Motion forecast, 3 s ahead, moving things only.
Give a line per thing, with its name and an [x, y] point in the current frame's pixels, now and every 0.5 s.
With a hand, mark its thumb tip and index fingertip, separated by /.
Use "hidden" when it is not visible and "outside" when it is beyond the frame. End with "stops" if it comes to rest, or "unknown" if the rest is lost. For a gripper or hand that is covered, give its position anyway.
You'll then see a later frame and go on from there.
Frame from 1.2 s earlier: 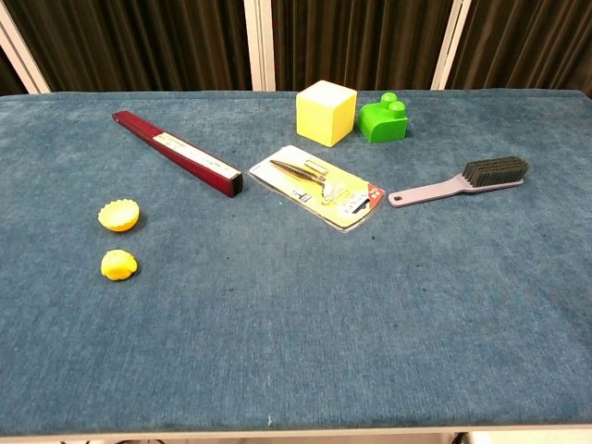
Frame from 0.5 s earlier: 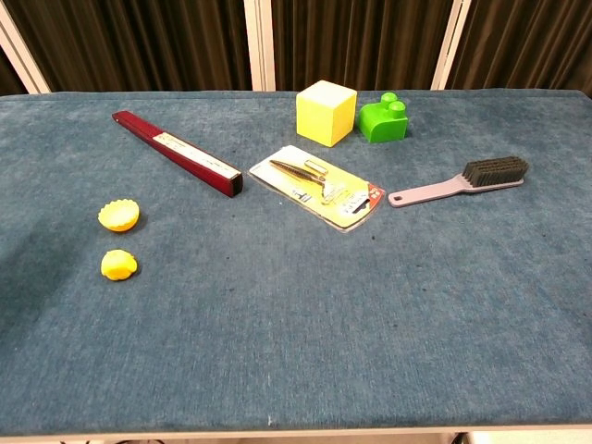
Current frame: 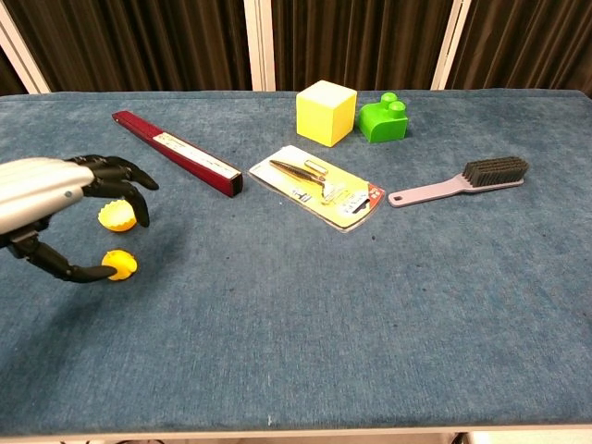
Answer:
small yellow toy chick: [118, 265] [118, 265] [120, 262] [124, 197] [120, 204] [118, 210] [118, 211]
five-fingered robot hand: [116, 270]/[145, 225] [113, 278]/[135, 243] [115, 275]/[130, 249] [120, 208]/[131, 183] [116, 212]/[128, 190] [99, 201]/[116, 169] [78, 180]/[99, 135]

